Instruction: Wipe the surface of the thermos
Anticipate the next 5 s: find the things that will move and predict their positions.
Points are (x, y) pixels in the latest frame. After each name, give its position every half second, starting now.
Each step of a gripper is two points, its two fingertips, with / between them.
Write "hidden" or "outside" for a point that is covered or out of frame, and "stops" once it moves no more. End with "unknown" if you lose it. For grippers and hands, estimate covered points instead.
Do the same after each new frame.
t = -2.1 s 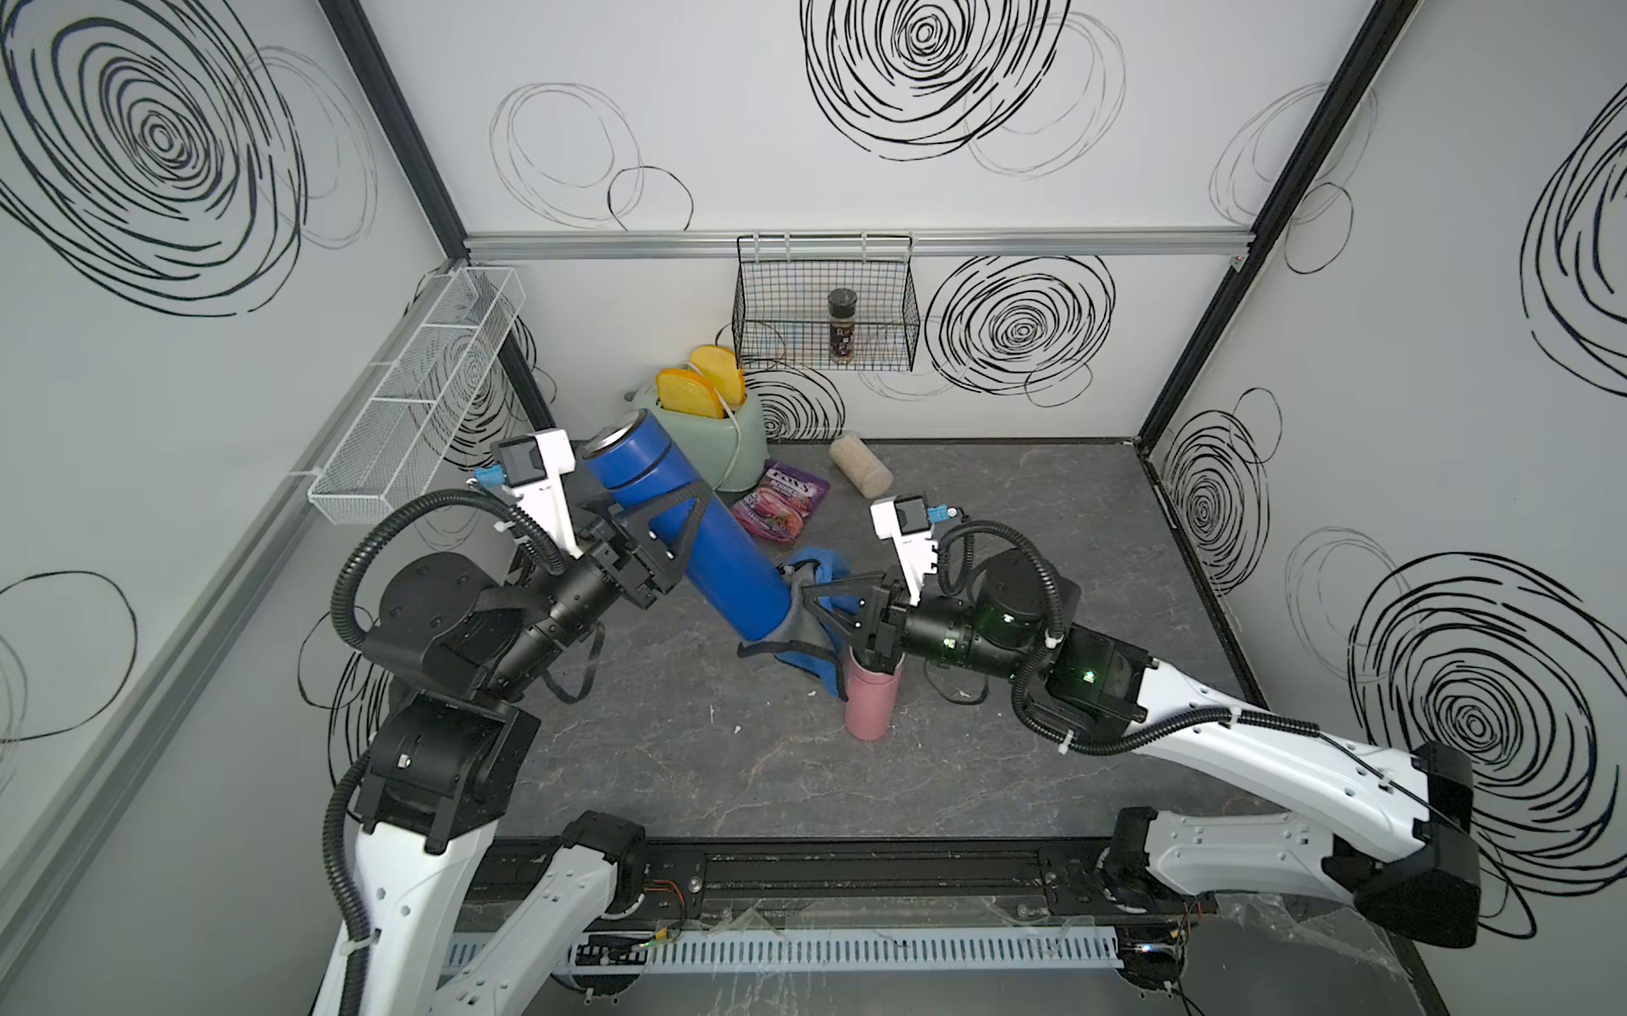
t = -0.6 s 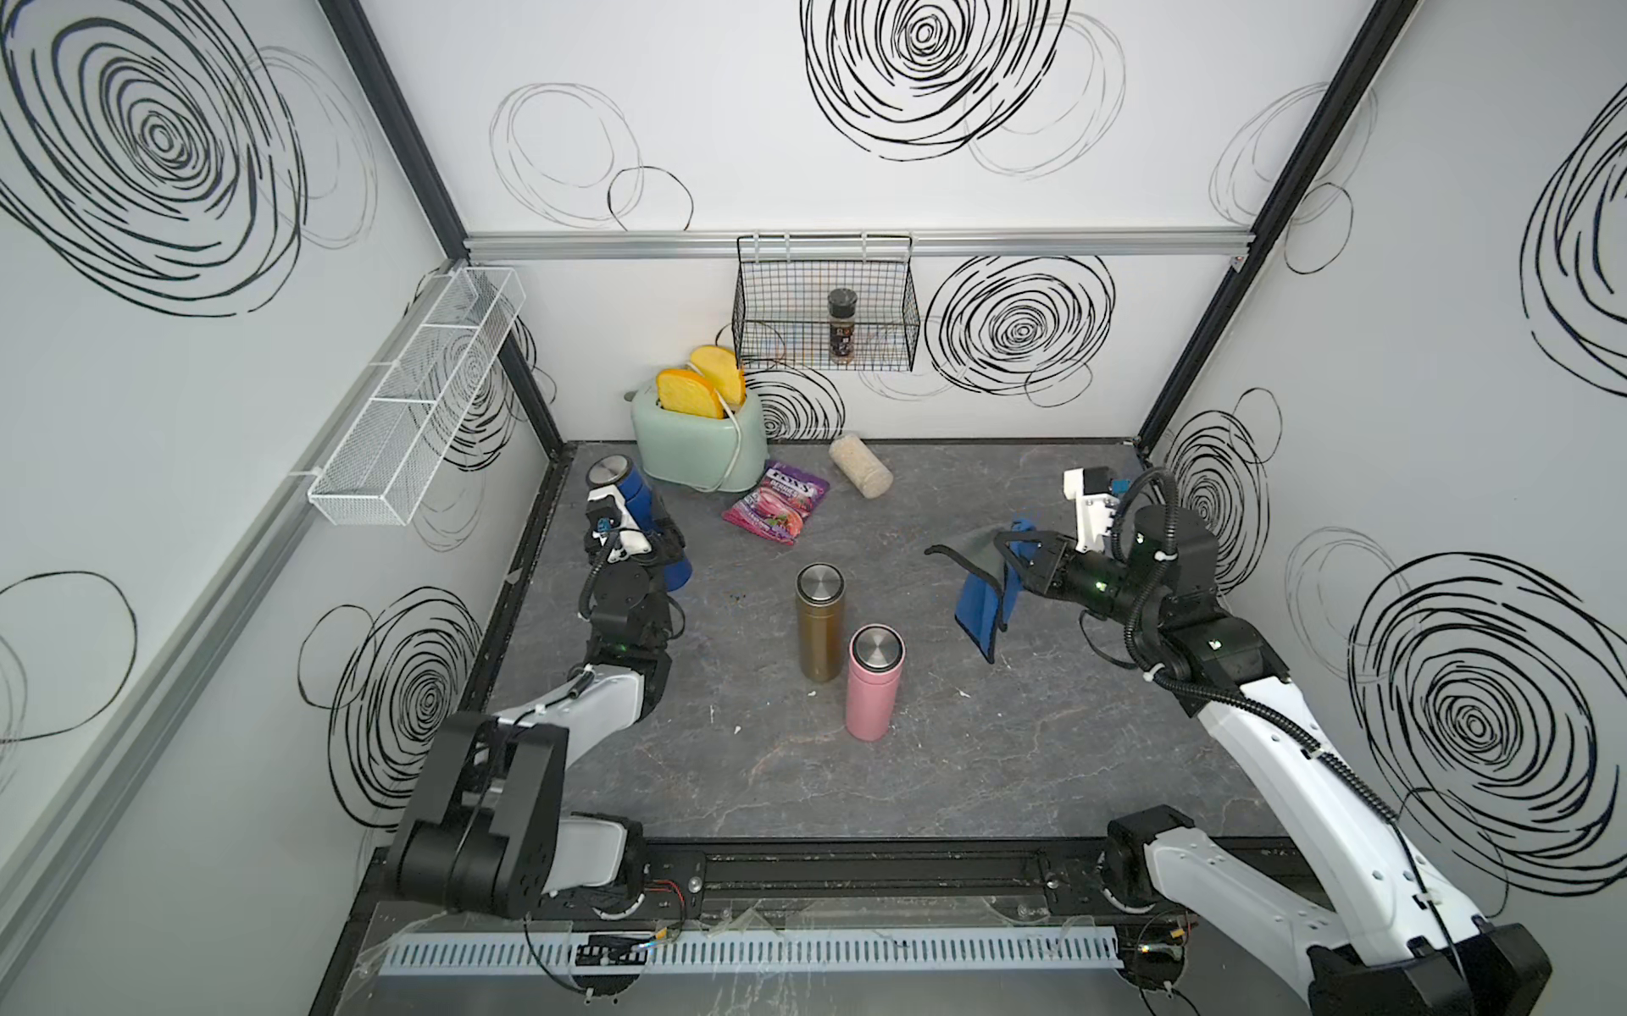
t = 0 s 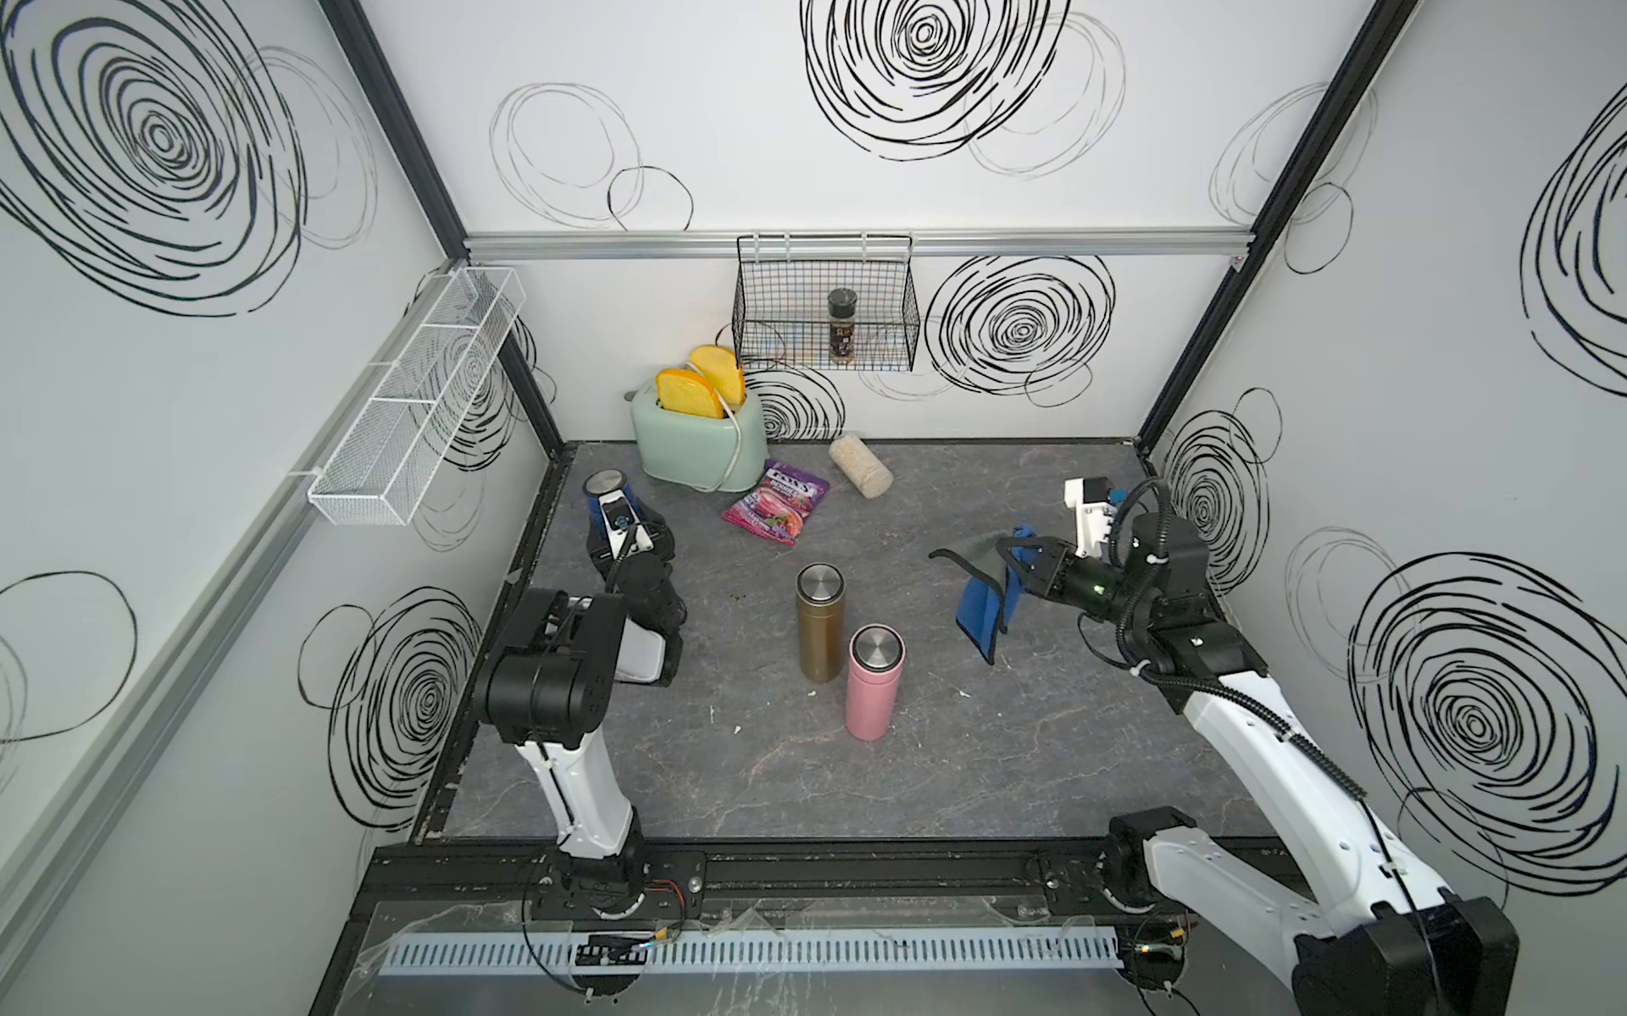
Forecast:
blue and grey cloth: (984, 594) (984, 592) (987, 592) (991, 592) (997, 599) (997, 620) (1002, 662) stops
left gripper: (653, 518)/(597, 531) (656, 511)/(600, 523) (662, 507)/(593, 521) (671, 503)/(582, 518) (669, 518)/(582, 551) (699, 561)/(605, 592) (786, 533)/(779, 582) (843, 543)/(830, 593) (866, 550)/(849, 601) (872, 569)/(852, 617) (875, 582)/(847, 627)
right gripper: (1002, 541)/(1007, 559) (999, 536)/(1004, 554) (1004, 536)/(1009, 555) (1012, 536)/(1017, 556) (1019, 541)/(1025, 561) (1014, 564)/(1019, 584) (1014, 606)/(1021, 624) (1013, 613)/(1019, 630) stops

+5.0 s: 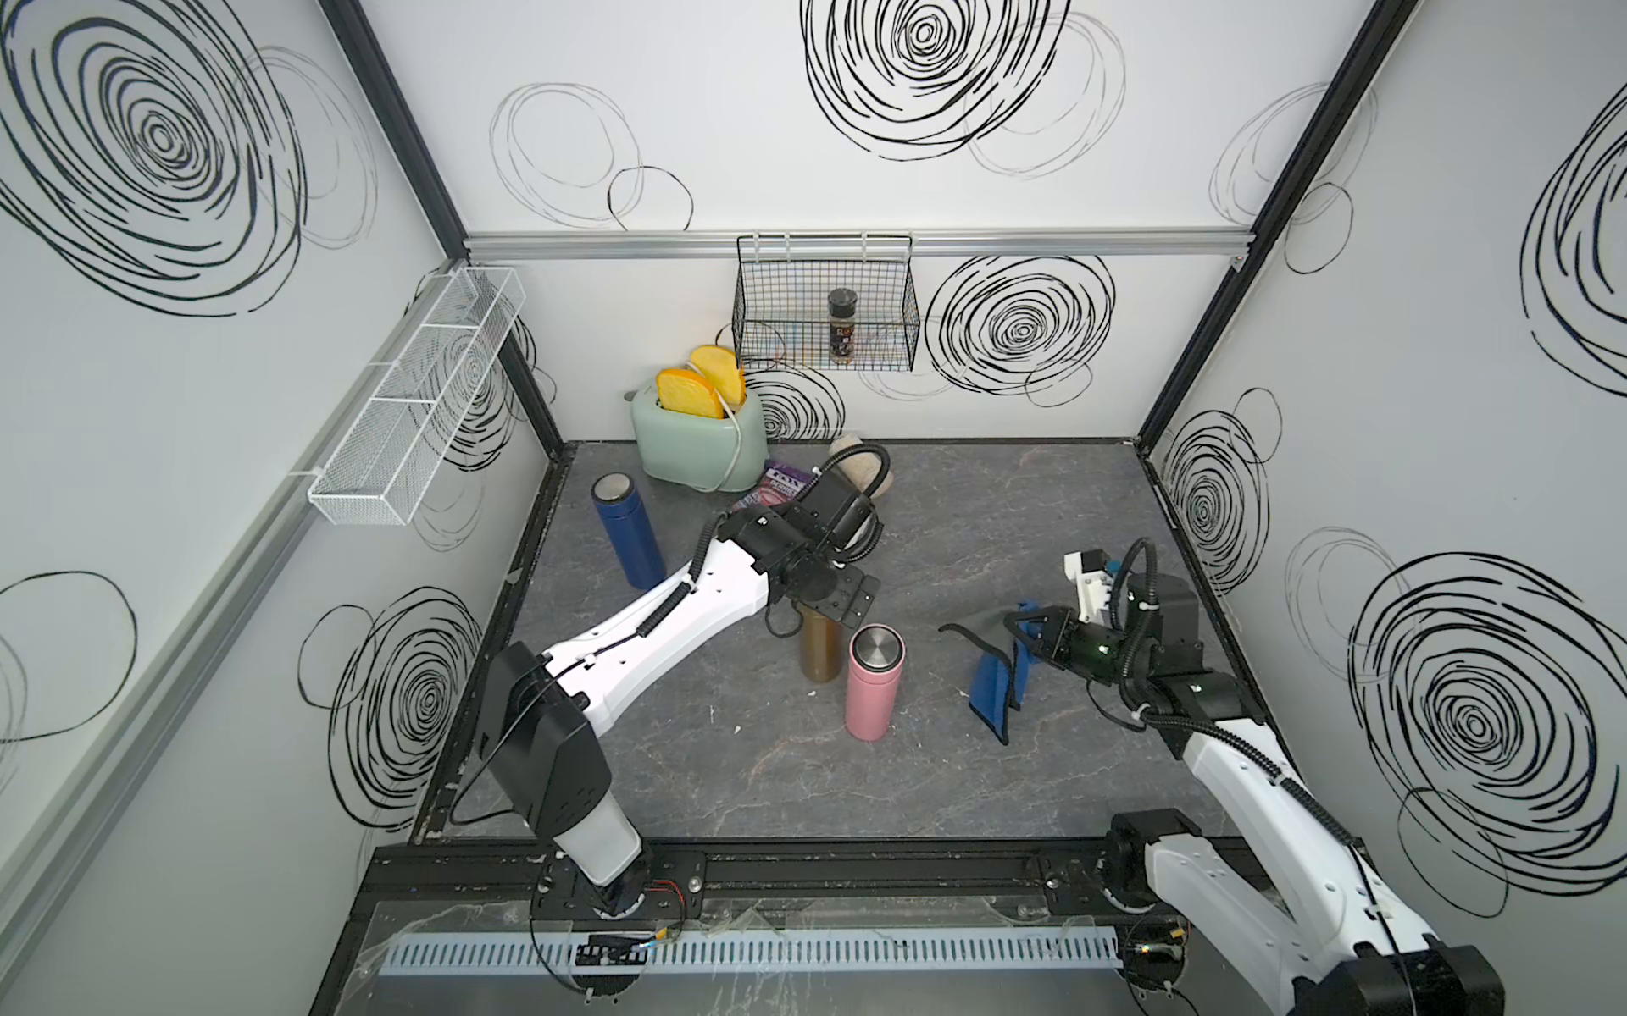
gold thermos: (821, 622) (821, 622) (821, 620) (797, 599) (762, 574) (738, 566) (771, 595) (772, 591) (769, 589) (768, 563) (766, 540)
blue and grey cloth: (997, 673) (997, 673) (994, 673) (972, 651) (902, 569) (804, 545) (785, 545) (821, 559) (817, 563) (829, 578) (829, 591)
left gripper: (875, 582)/(847, 627) (875, 594)/(841, 635) (868, 596)/(833, 635) (834, 579)/(803, 625) (780, 574)/(743, 575) (763, 582)/(714, 556) (793, 612)/(744, 583) (790, 610)/(742, 580) (792, 608)/(746, 576) (787, 575)/(749, 548) (769, 533)/(738, 524)
right gripper: (1007, 617)/(1014, 632) (1007, 617)/(1014, 632) (1005, 617)/(1012, 632) (982, 597)/(987, 614) (910, 526)/(915, 544) (808, 511)/(813, 527) (775, 533)/(780, 551) (813, 533)/(818, 549) (808, 539)/(813, 556) (814, 556)/(819, 574) (818, 572)/(825, 589)

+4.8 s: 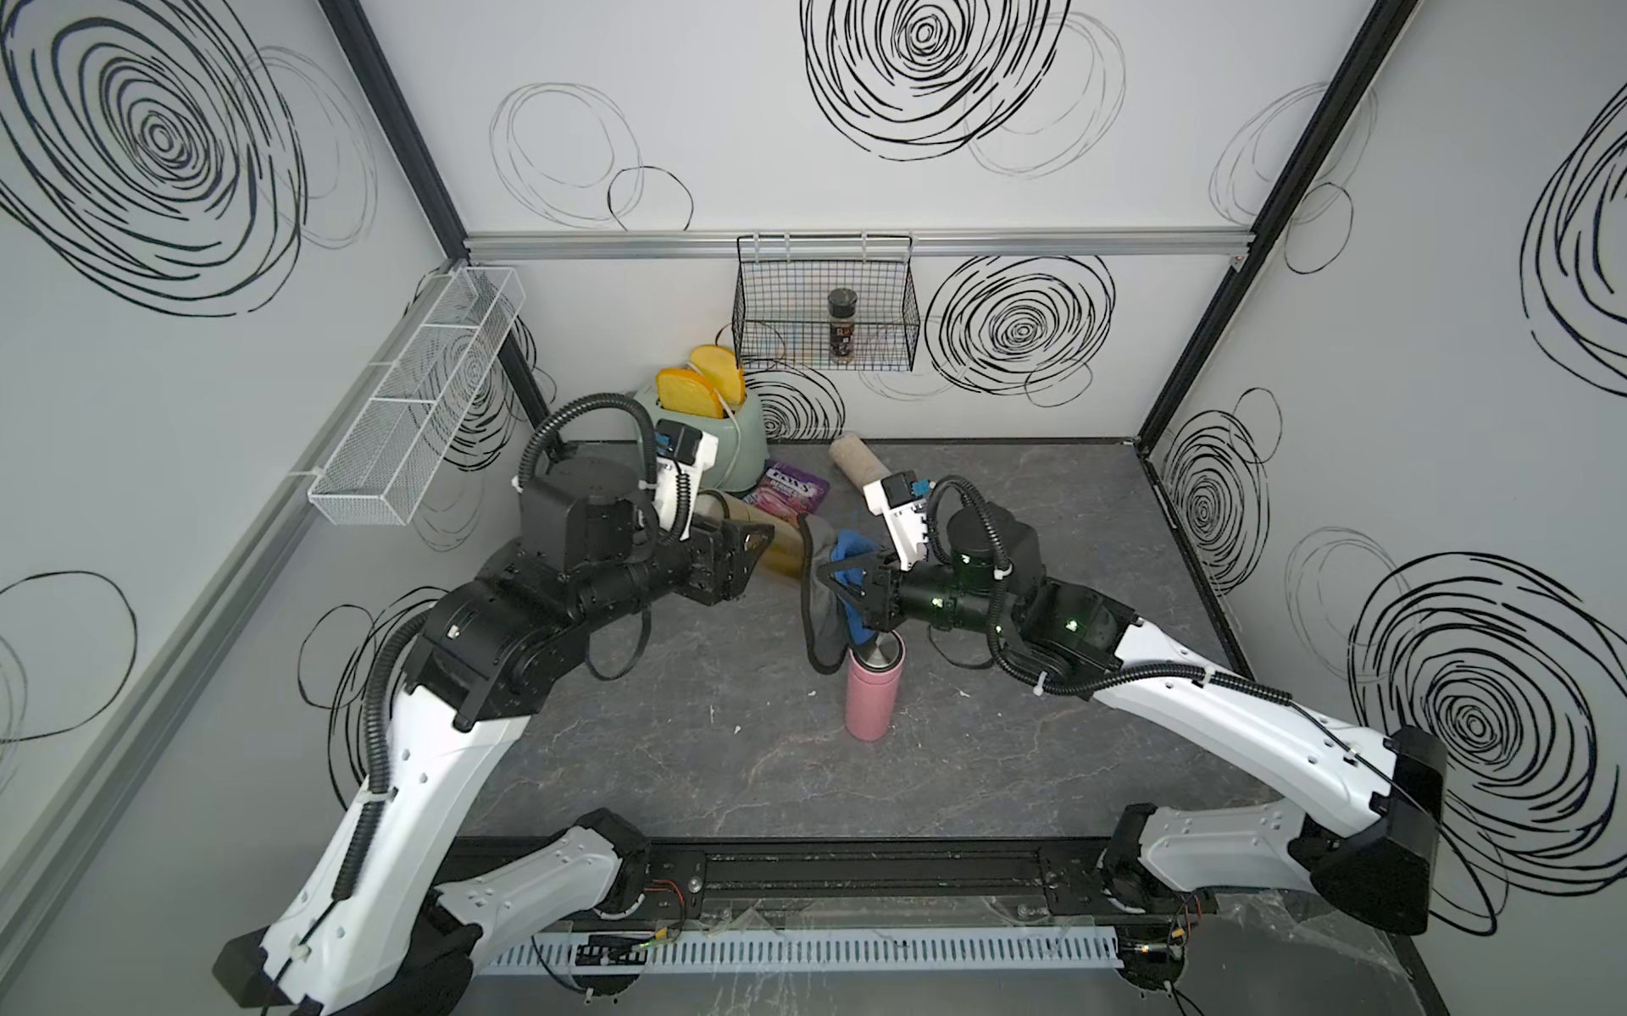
gold thermos: (765, 536) (768, 547) (771, 557) (774, 564) (775, 565) (780, 569) (780, 573) (777, 573) (771, 571) (777, 569) (793, 564)
blue and grey cloth: (841, 592) (811, 590) (781, 588) (788, 595) (815, 615) (818, 638) (798, 649) (816, 631) (811, 637) (828, 629) (882, 595)
left gripper: (770, 531)/(740, 521) (766, 536)/(735, 529) (762, 541)/(730, 536) (761, 544)/(728, 542) (761, 546)/(729, 544) (760, 551)/(729, 546) (762, 551)/(731, 548) (763, 554)/(732, 549) (761, 556)/(731, 549) (768, 568)/(736, 547) (781, 589)/(747, 545)
right gripper: (829, 566)/(834, 584) (802, 581)/(811, 597) (776, 596)/(789, 610) (785, 602)/(800, 616) (808, 608)/(824, 622) (803, 631)/(821, 643) (792, 648)/(808, 661) (813, 637)/(830, 650) (805, 608)/(817, 625) (821, 581)/(829, 601) (876, 555)/(885, 575)

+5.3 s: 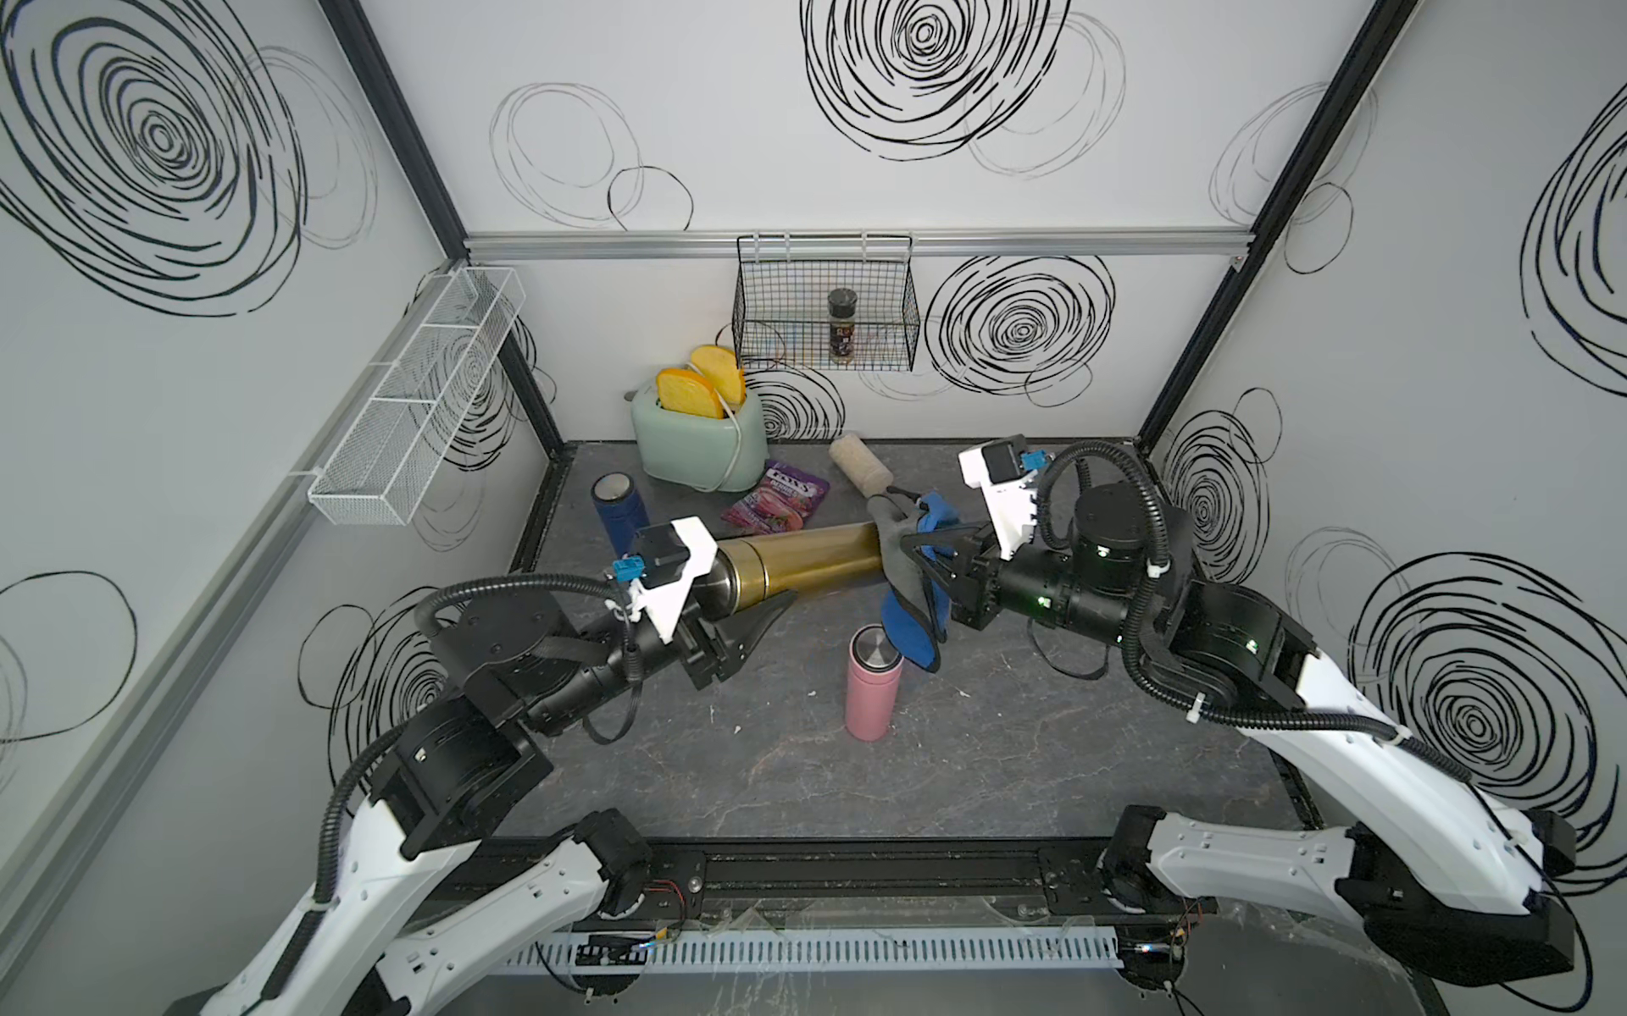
gold thermos: (801, 561) (812, 585) (818, 605) (823, 624) (824, 633) (818, 643) (804, 634) (785, 613) (766, 592) (755, 565) (738, 569)
blue and grey cloth: (910, 577) (888, 576) (872, 558) (855, 540) (821, 530) (779, 585) (792, 572) (808, 583) (824, 594) (823, 603) (798, 603)
left gripper: (788, 599)/(752, 544) (804, 621)/(768, 583) (818, 627)/(779, 617) (833, 632)/(790, 651) (836, 645)/(791, 661) (832, 648)/(787, 665) (817, 640)/(772, 648) (800, 627)/(756, 616) (783, 613)/(740, 584) (780, 586)/(737, 555) (757, 565)/(716, 546)
right gripper: (905, 541)/(915, 561) (883, 534)/(893, 553) (859, 527)/(869, 546) (835, 521)/(846, 539) (802, 521)/(815, 538) (786, 569)/(796, 587) (811, 567)/(821, 585) (821, 568)/(830, 586) (832, 569)/(840, 586) (809, 592)/(818, 610) (792, 588)/(801, 605)

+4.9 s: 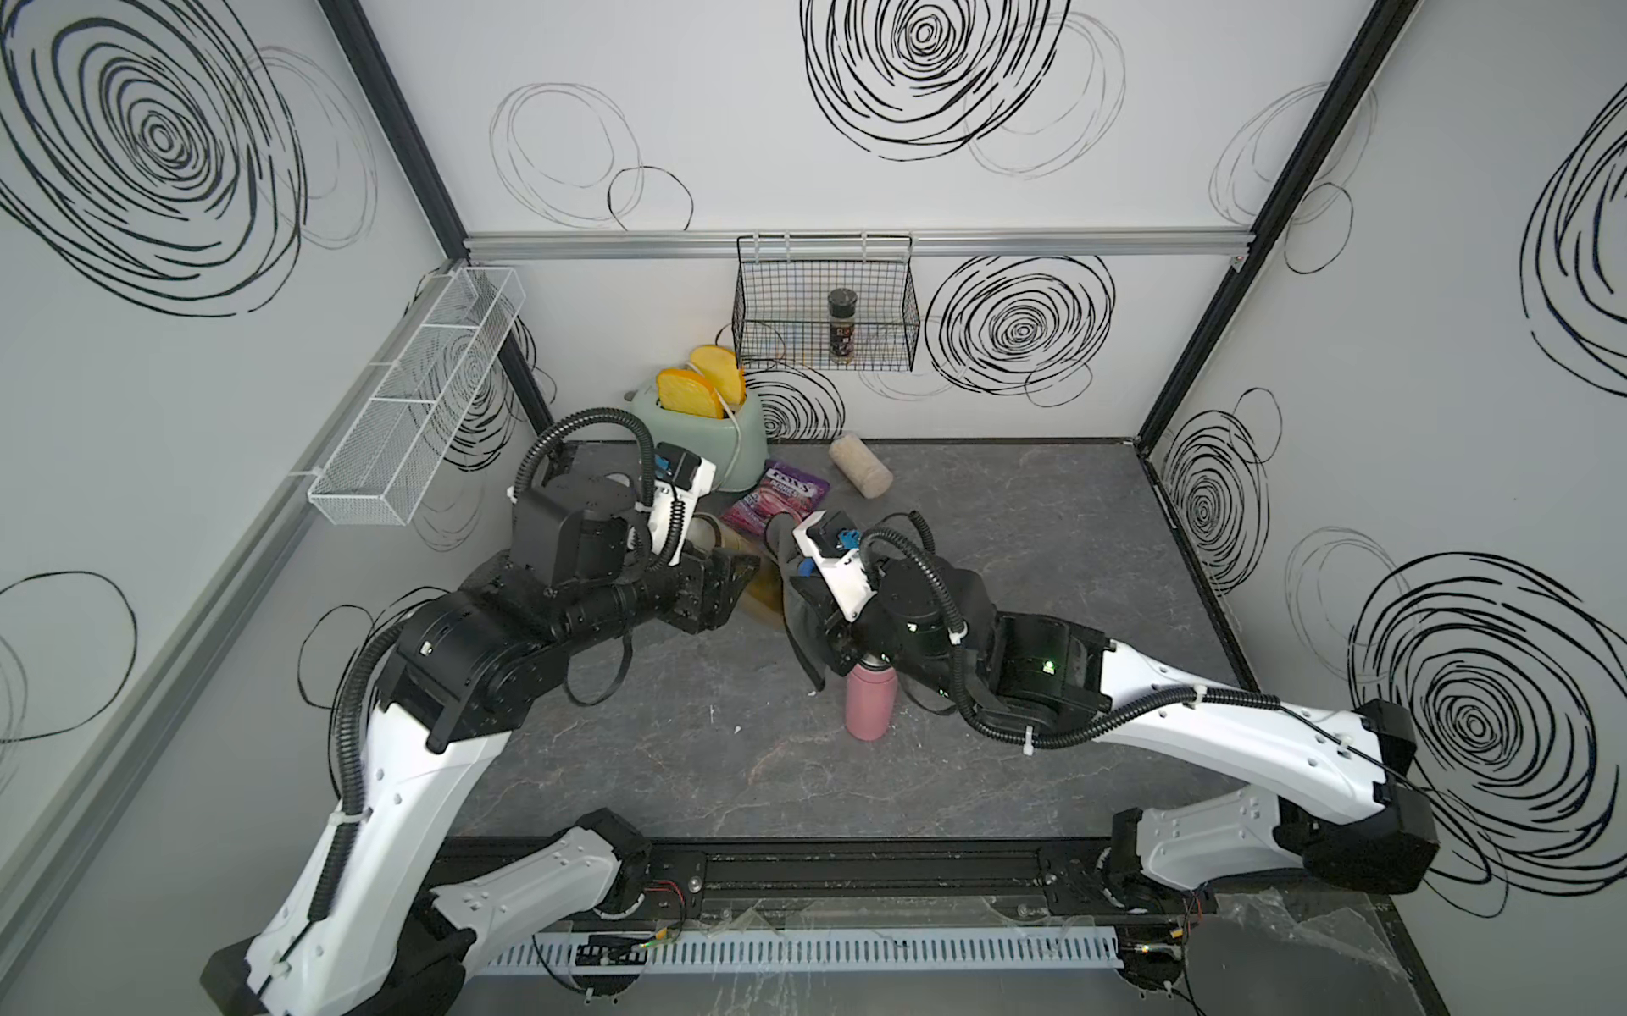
gold thermos: (740, 569) (730, 571) (724, 575) (718, 587) (712, 599) (725, 628) stops
blue and grey cloth: (803, 594) (765, 655) (781, 639) (777, 637) (773, 635) (841, 606) (852, 618) (858, 627) (862, 630) stops
left gripper: (758, 564)/(717, 546) (752, 571)/(712, 549) (746, 574)/(707, 553) (738, 584)/(698, 562) (730, 594)/(689, 571) (746, 623)/(697, 612) (749, 624)/(699, 618) (754, 622)/(701, 618) stops
right gripper: (793, 579)/(801, 597) (786, 643)/(801, 655) (797, 638)/(812, 652) (795, 612)/(807, 630) (793, 587)/(803, 607) (844, 561)/(854, 581) (857, 567)/(867, 585) (865, 574)/(875, 591) (873, 577)/(883, 594) (883, 580)/(893, 597) (895, 580)/(904, 598)

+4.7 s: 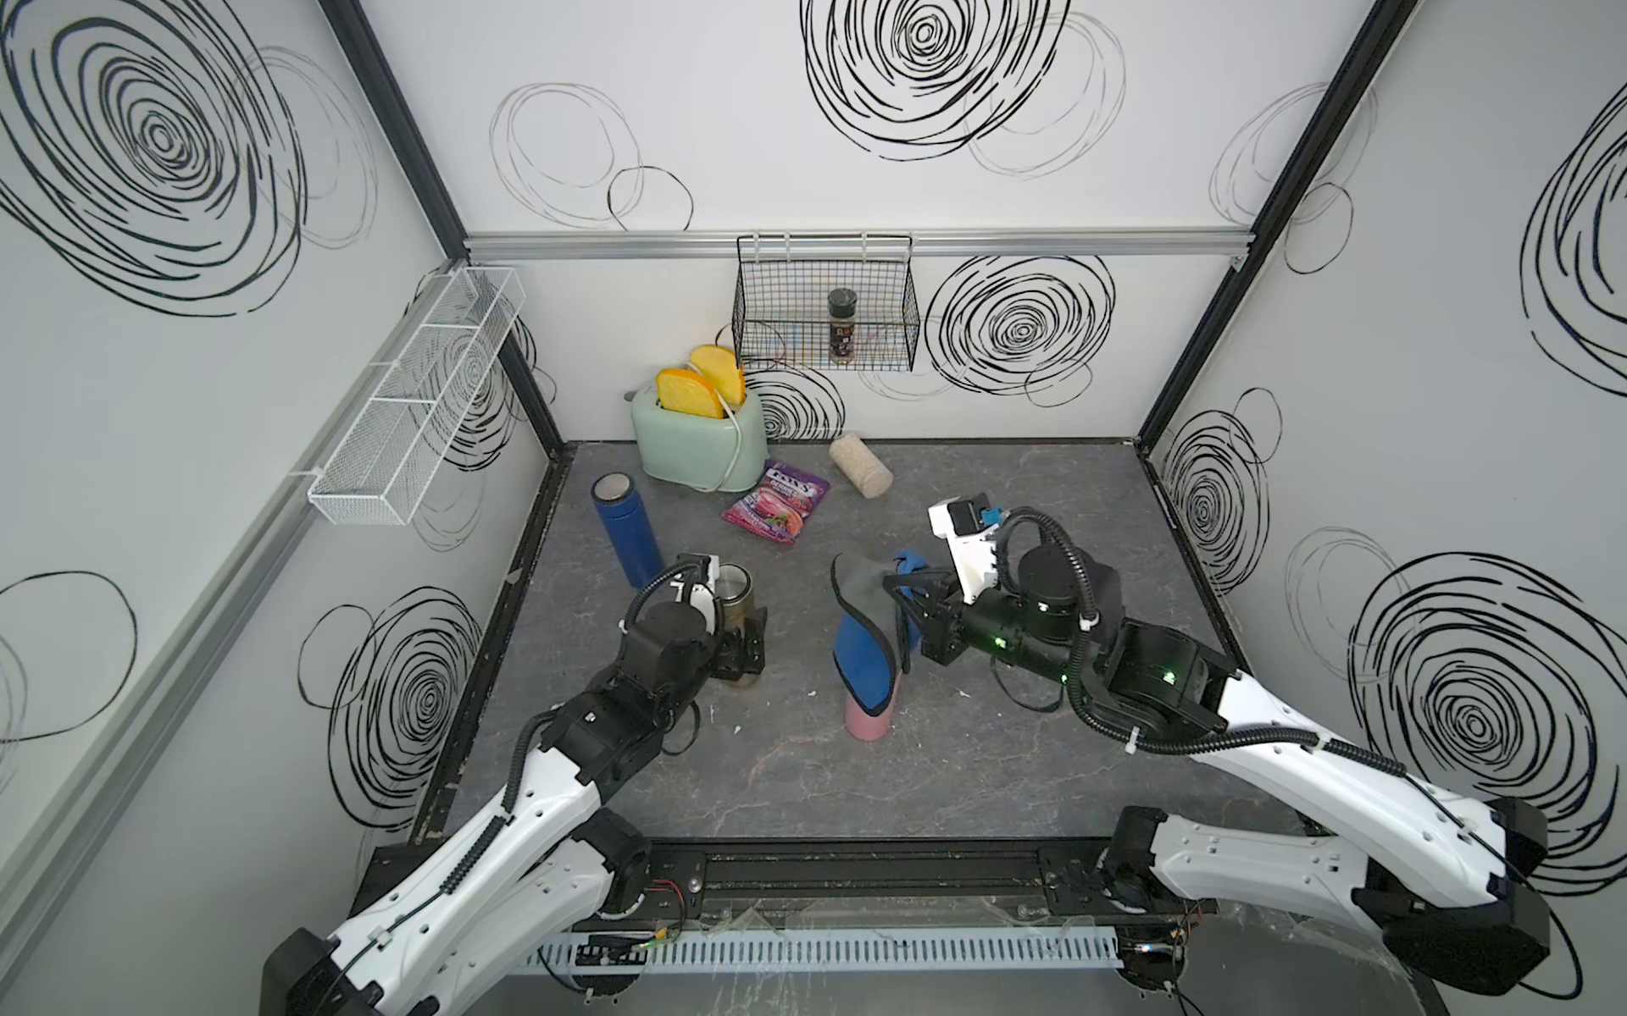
gold thermos: (730, 625) (730, 630) (730, 630) (730, 630) (736, 629) (745, 627) (760, 640) (775, 653) stops
blue and grey cloth: (872, 630) (877, 630) (877, 630) (875, 632) (876, 632) (877, 632) (859, 612) (801, 605) (809, 631) (817, 657) (822, 674)
left gripper: (765, 610)/(697, 612) (763, 620)/(694, 622) (758, 625)/(694, 627) (764, 614)/(694, 623) (764, 608)/(702, 620) (763, 602)/(712, 617) (793, 625)/(735, 625) (806, 658)/(752, 638) (803, 654)/(749, 634) stops
right gripper: (887, 582)/(897, 599) (900, 579)/(908, 597) (900, 579)/(908, 597) (900, 579)/(908, 597) (901, 579)/(909, 597) (902, 579)/(910, 597) (864, 564)/(875, 582) (768, 610)/(778, 627) (780, 632)/(790, 650) (791, 655)/(801, 673) (806, 659)/(816, 677)

